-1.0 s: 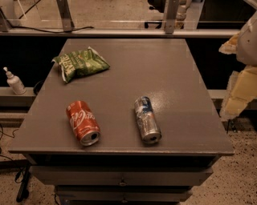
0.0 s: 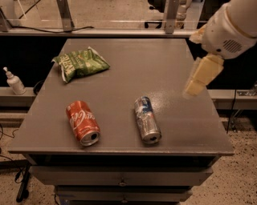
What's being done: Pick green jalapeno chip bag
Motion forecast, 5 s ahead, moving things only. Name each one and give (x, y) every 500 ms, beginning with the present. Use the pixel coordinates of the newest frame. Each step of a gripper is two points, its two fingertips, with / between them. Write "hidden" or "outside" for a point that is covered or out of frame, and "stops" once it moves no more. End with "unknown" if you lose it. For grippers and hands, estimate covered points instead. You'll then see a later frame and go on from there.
robot gripper with yellow fingers: (186, 96)/(190, 39) (150, 87)/(159, 35) (136, 83)/(148, 33) (127, 79)/(140, 30) (109, 74)/(124, 28) (91, 68)/(108, 26) (82, 69)/(100, 30) (80, 73)/(97, 38) (81, 78)/(96, 46) (84, 72)/(92, 51) (86, 60)/(89, 54)

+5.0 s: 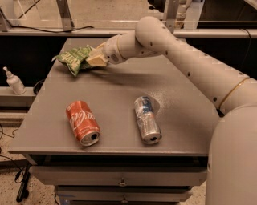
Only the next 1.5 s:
green jalapeno chip bag: (78, 60) (80, 57) (75, 43) (71, 32)
robot gripper with yellow fingers: (86, 60)/(89, 54) (88, 51)/(90, 47) (87, 37)/(89, 32) (86, 26)/(88, 21)

